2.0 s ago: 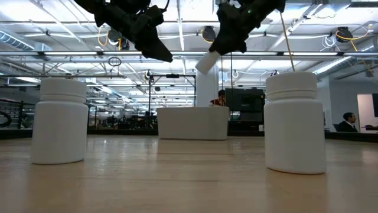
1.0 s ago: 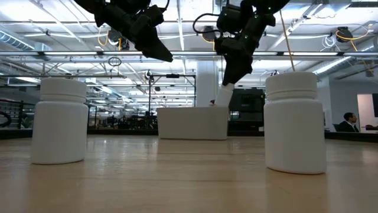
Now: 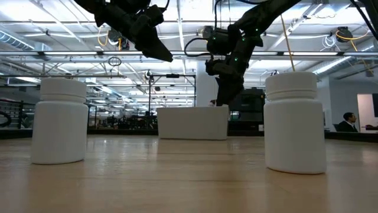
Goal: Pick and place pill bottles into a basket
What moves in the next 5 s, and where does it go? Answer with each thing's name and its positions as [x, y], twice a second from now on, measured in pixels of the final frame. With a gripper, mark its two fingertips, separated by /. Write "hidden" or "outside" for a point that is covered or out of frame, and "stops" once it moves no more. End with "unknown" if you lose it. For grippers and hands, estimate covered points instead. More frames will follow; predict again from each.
white plastic basket: [193, 123] [197, 123] [202, 123] [207, 123] [213, 123] stops
robot's right gripper: [220, 105]/[222, 106] [225, 106]/[228, 108] [229, 108]/[232, 109] [234, 108]/[236, 110] [239, 107]/[241, 110] [238, 107]/[240, 110] [231, 106]/[234, 109] [229, 105]/[232, 109] [239, 109]/[242, 111] [240, 109]/[244, 111] [230, 101]/[234, 105]

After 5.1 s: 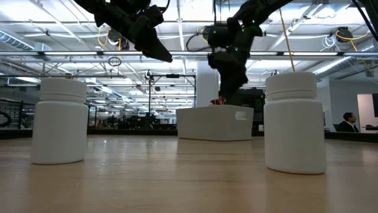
white pill bottle: [60, 121] [60, 121] [60, 121] [60, 121] [60, 121] [60, 121] [60, 121] [60, 121] [60, 121] [59, 121] [91, 120]
robot's left gripper: [172, 61]/[171, 58] [168, 64]/[165, 61] [119, 68]/[101, 61] [99, 68]/[78, 58] [92, 62]/[54, 48] [80, 71]/[19, 48] [91, 81]/[36, 62] [85, 98]/[27, 81] [93, 98]/[38, 81] [82, 108]/[21, 92] [92, 107]/[62, 101]
robot's right gripper: [224, 95]/[229, 99] [191, 19]/[191, 31] outside outside/[220, 3] outside outside outside stops

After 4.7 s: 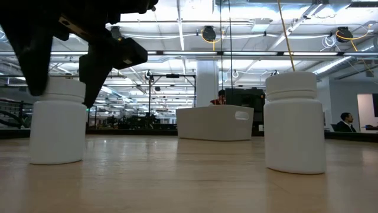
white pill bottle: [58, 121] [115, 101] [184, 5] [189, 46] [193, 87] [196, 101] [194, 105] [189, 105] [185, 105] hidden hidden
white plastic basket: [215, 123] [215, 123] [215, 123] [215, 123] [215, 123] [215, 123] [215, 123] [214, 123] [211, 123] [204, 123] [200, 123]
robot's left gripper: [84, 107]/[35, 96] [129, 90]/[110, 90] outside [188, 39]/[188, 37] [190, 82]/[189, 80] [195, 93]/[196, 92] [195, 96]/[194, 94] [190, 98]/[189, 96] [182, 100]/[181, 97] [181, 111]/[179, 108] [175, 115]/[173, 112]

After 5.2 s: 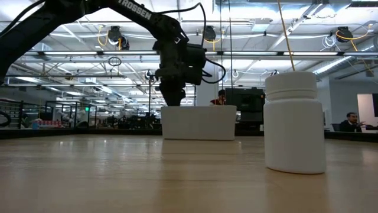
robot's left gripper: [175, 116]/[172, 114] [182, 112]/[179, 109] [197, 52]/[197, 44] [189, 23]/[188, 15] [182, 30]/[180, 23] [181, 31]/[179, 24] [177, 33]/[176, 26] [175, 34]/[172, 26] [171, 39]/[167, 31] [166, 41]/[163, 33] [165, 40]/[162, 32]
robot's right gripper: outside outside outside [265, 10]/[259, 25] [285, 40]/[277, 58] [299, 37]/[287, 70] [306, 38]/[293, 78] [297, 51]/[285, 83] [255, 5]/[249, 38] [302, 49]/[284, 65] [304, 20]/[285, 50]

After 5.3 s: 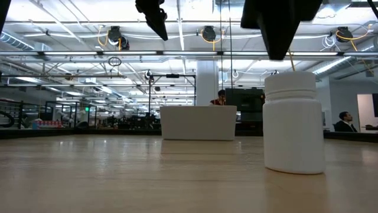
white pill bottle: [294, 123] [288, 121] [265, 127] [245, 141] [256, 142] [267, 143] [272, 129] [250, 52] [241, 12] [245, 14] [251, 23]
robot's left gripper: [165, 40]/[161, 32] [166, 40]/[161, 32] [166, 39]/[161, 30] [164, 34]/[160, 25] [162, 34]/[159, 25] [163, 34]/[159, 25] [164, 34]/[160, 25] [162, 34]/[158, 25] [175, 25]/[171, 11] [206, 27]/[203, 13] [220, 19]/[219, 5]
robot's right gripper: [304, 19]/[282, 54] [310, 50]/[286, 77] [310, 52]/[288, 80] [265, 55]/[251, 80] [271, 101]/[256, 118] [301, 121]/[279, 138] [300, 142]/[284, 154] [233, 66]/[228, 72] [257, 23]/[256, 26] [250, 20]/[249, 22] [262, 27]/[261, 30]

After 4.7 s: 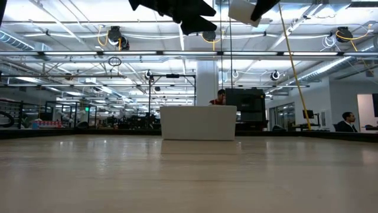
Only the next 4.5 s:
white pill bottle: [245, 12] [256, 30] [241, 17] [229, 8] [230, 10] [230, 11] [229, 11] [221, 8] [208, 4] [197, 0]
robot's left gripper: [215, 27]/[213, 13] [222, 15]/outside [221, 18]/[218, 3] [221, 17]/[219, 2] [225, 14]/outside [228, 16]/outside [228, 9]/[226, 2] [224, 18]/[222, 11] outside outside
robot's right gripper: [251, 19]/[250, 21] [266, 34]/[264, 37] [242, 14]/[241, 17] [240, 14]/[239, 17] [241, 15]/[240, 19] [241, 15]/[240, 19] [241, 15]/[240, 19] [242, 7]/[243, 8] outside outside

